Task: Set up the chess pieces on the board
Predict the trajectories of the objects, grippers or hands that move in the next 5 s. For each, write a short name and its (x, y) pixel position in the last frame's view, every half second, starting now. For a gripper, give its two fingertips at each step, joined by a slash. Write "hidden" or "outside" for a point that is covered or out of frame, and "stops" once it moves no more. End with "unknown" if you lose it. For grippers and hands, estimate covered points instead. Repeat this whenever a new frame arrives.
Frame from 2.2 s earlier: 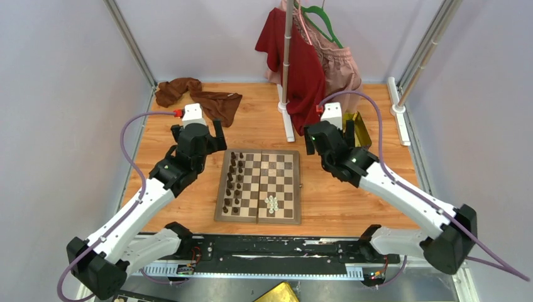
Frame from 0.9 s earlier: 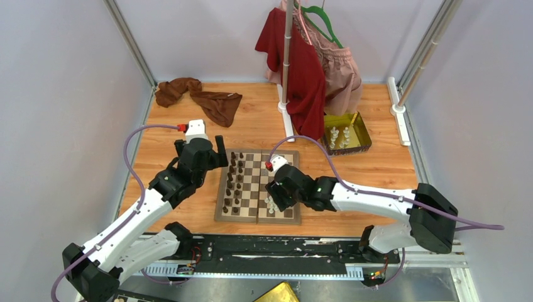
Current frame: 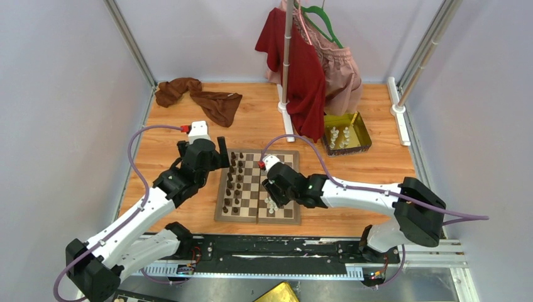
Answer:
white pawn: hidden hidden (275, 199) (275, 198) hidden hidden hidden hidden hidden hidden (281, 158)
robot's right gripper: (272, 198)/(277, 193) (274, 197)/(277, 194) (276, 196)/(276, 196) (278, 184)/(278, 184) (278, 165)/(278, 165) (281, 157)/(281, 157) (281, 155)/(281, 155) (278, 157)/(285, 153) (277, 175)/(283, 171) (282, 197)/(286, 194) (278, 205)/(282, 201)

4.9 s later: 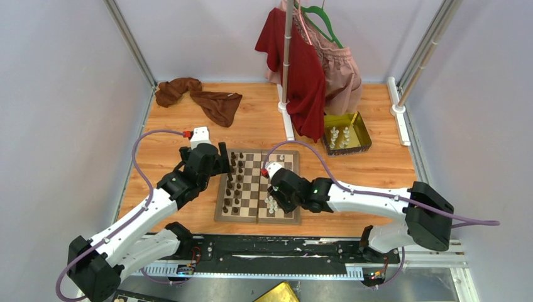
robot's right gripper: (279, 205)/(282, 201) (275, 203)/(278, 200) (274, 204)/(278, 201) (273, 203)/(275, 201) (273, 202)/(274, 201) (275, 198)/(275, 198) (282, 181)/(283, 180) (280, 168)/(281, 167) (280, 164)/(280, 164) stops

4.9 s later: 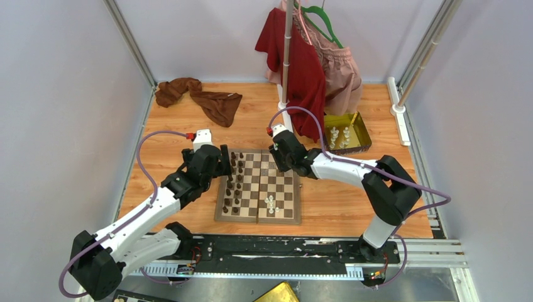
robot's right gripper: (277, 163)/(281, 161) (276, 164)/(280, 161) (277, 200)/(283, 194) (276, 205)/(282, 199) (275, 209)/(281, 203) (276, 208)/(278, 206) (277, 207)/(278, 207) (280, 184)/(281, 184) (280, 170)/(281, 170) stops

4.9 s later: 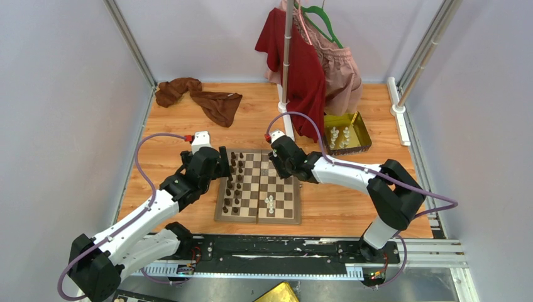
robot's right gripper: (278, 171)/(282, 168) (275, 168)/(281, 165) (268, 191)/(273, 186) (271, 196)/(275, 192) (271, 198)/(275, 194) (270, 197)/(274, 194) (270, 198)/(273, 195) (268, 197)/(269, 196) (269, 195)/(270, 195) (275, 184)/(275, 183) (281, 176)/(282, 175)

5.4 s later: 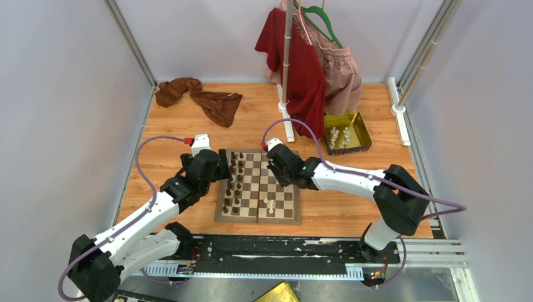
robot's right gripper: (280, 178)/(281, 177) (279, 179)/(282, 177) (277, 176)/(282, 172) (268, 191)/(274, 185) (268, 197)/(274, 192) (269, 198)/(274, 194) (270, 199)/(274, 196) (272, 199)/(273, 198) (273, 198)/(273, 197) (279, 188)/(280, 188) (279, 185)/(280, 185)

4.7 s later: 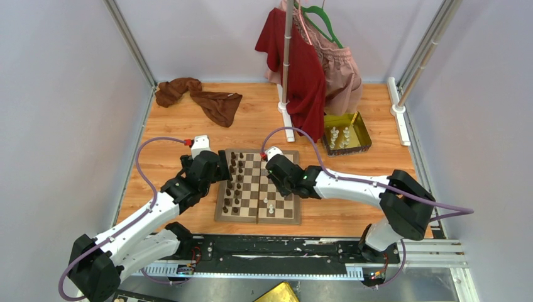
robot's right gripper: (280, 186)/(281, 186) (278, 186)/(280, 184) (277, 186)/(283, 182) (271, 192)/(276, 187) (265, 201)/(270, 195) (261, 202)/(266, 197) (261, 201)/(265, 197) (262, 198)/(263, 197) (262, 198)/(263, 196) (263, 199)/(264, 198) (266, 198)/(267, 197)

